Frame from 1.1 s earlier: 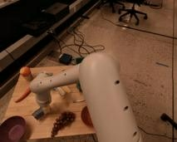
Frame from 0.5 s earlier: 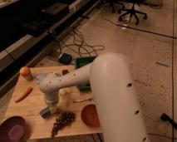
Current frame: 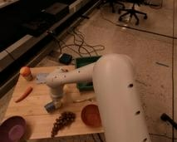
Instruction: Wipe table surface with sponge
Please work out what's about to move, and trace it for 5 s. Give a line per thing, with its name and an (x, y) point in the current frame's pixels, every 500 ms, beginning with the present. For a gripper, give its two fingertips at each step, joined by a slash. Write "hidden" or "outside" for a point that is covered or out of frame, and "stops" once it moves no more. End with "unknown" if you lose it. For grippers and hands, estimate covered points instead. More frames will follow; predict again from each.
blue-grey sponge: (51, 107) (46, 102) (42, 99) (37, 100) (31, 106) (34, 113) (39, 117) (45, 114) (49, 107) (48, 102) (43, 102)
robot's right gripper: (54, 105)/(54, 105) (50, 100)/(50, 99) (47, 97)/(46, 96) (42, 97)/(41, 97) (35, 104)/(34, 103) (38, 110)/(38, 109) (44, 114)/(43, 113) (50, 112)/(49, 111) (55, 105)/(54, 104) (52, 100)/(52, 99) (49, 98)/(48, 97)

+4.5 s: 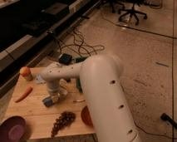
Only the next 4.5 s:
blue-grey sponge: (48, 102) (43, 102) (38, 101) (33, 102) (29, 106) (30, 112) (34, 117) (39, 115) (44, 109) (48, 105)
robot's right gripper: (52, 100)/(52, 99) (49, 98)/(48, 97) (44, 98)/(43, 97) (37, 100)/(36, 99) (32, 103)/(32, 102) (34, 111)/(34, 110) (39, 114)/(38, 113) (45, 114)/(45, 113) (52, 109)/(52, 108) (53, 102)/(52, 101)

